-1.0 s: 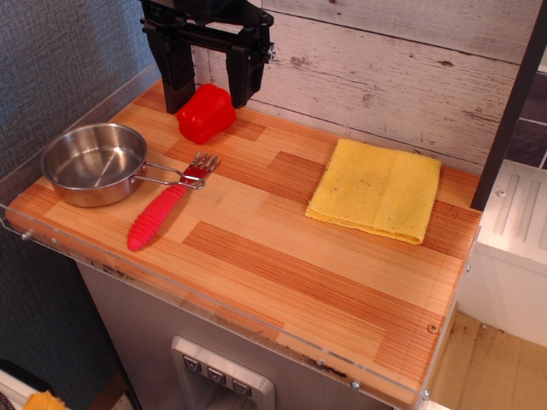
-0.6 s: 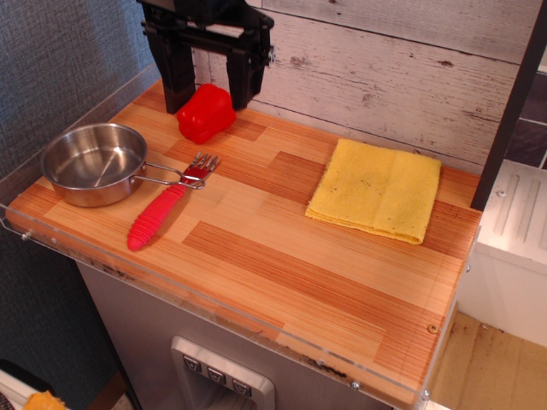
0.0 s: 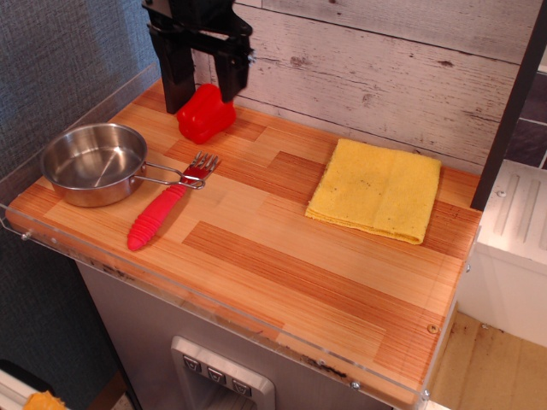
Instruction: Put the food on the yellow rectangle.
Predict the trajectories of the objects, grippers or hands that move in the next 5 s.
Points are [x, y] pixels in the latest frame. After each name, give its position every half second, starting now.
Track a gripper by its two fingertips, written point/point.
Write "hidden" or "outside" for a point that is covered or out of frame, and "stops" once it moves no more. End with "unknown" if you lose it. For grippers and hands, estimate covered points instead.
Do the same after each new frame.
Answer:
red bell pepper: [206, 114] [206, 114] [206, 114] [206, 114] [206, 114] [206, 114] [224, 95] [276, 72] [329, 121] [335, 147] [342, 174]
black robot gripper: [177, 85]/[227, 102] [165, 97]/[214, 111] [154, 108]/[200, 120] [162, 110]/[205, 122] [168, 115]/[210, 128] [172, 120]/[206, 130] [189, 101]/[226, 111] [238, 77]/[284, 87] [283, 111]/[334, 124] [270, 101]/[324, 115] [258, 91]/[314, 105]

